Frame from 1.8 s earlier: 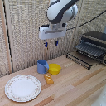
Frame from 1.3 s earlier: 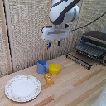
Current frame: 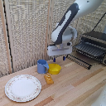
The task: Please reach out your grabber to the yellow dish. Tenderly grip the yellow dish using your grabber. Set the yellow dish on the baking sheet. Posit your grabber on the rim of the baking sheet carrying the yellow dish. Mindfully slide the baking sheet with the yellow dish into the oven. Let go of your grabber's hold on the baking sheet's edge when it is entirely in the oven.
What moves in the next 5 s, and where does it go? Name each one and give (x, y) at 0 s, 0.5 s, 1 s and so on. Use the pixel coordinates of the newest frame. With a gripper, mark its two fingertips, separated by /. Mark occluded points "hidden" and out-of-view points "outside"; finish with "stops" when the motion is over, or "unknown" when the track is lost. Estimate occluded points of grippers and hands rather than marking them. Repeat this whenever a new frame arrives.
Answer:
yellow dish: (54, 69) (54, 69) (54, 69) (54, 69) (54, 67) (56, 57) (58, 49) (64, 40) (70, 38) (77, 37) (83, 36)
gripper: (64, 59)/(56, 60) (64, 67)/(56, 68) (64, 68)/(56, 69) (62, 69)/(58, 69) (60, 66)/(60, 66) (63, 57)/(62, 57) (65, 49)/(65, 49) (71, 41)/(71, 41) (76, 38)/(76, 38) (82, 36)/(82, 36) (90, 37)/(90, 37)

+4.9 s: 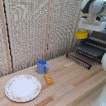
yellow dish: (82, 35) (86, 39) (88, 43) (87, 45) (86, 46) stops
gripper: (88, 36)/(88, 36) (95, 40)/(95, 40) (96, 44)/(95, 44) (95, 46)/(95, 46) (94, 46)/(94, 46) (96, 46)/(91, 45) (98, 38)/(90, 37) (94, 35)/(85, 34) (93, 32)/(84, 32) (97, 30)/(87, 32) (101, 29)/(90, 33)

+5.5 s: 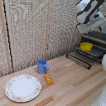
gripper: (101, 30)/(91, 34) (92, 28)/(83, 33) (83, 30)/(75, 35) (81, 32)/(74, 38) (78, 38)/(73, 45) (77, 42)/(73, 49) (79, 45)/(75, 52) (81, 47)/(78, 54) (81, 50)/(79, 55) (80, 52)/(80, 53) (80, 51)/(80, 51)

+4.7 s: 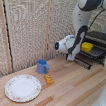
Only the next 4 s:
yellow dish: (87, 47) (87, 46) (88, 45) (88, 45) (89, 45) (93, 44) (95, 44) (96, 44) (96, 44)
grey ridged baking sheet: (91, 49) (92, 49) (92, 48) (92, 48) (93, 48) (97, 47) (99, 46) (100, 46) (100, 46)
gripper: (80, 52)/(80, 52) (80, 50)/(80, 50) (81, 48)/(81, 49) (81, 48)/(81, 49) (82, 49)/(82, 49) (87, 48)/(86, 48) (90, 47)/(89, 47) (89, 47)/(89, 47) (87, 43)/(84, 47)

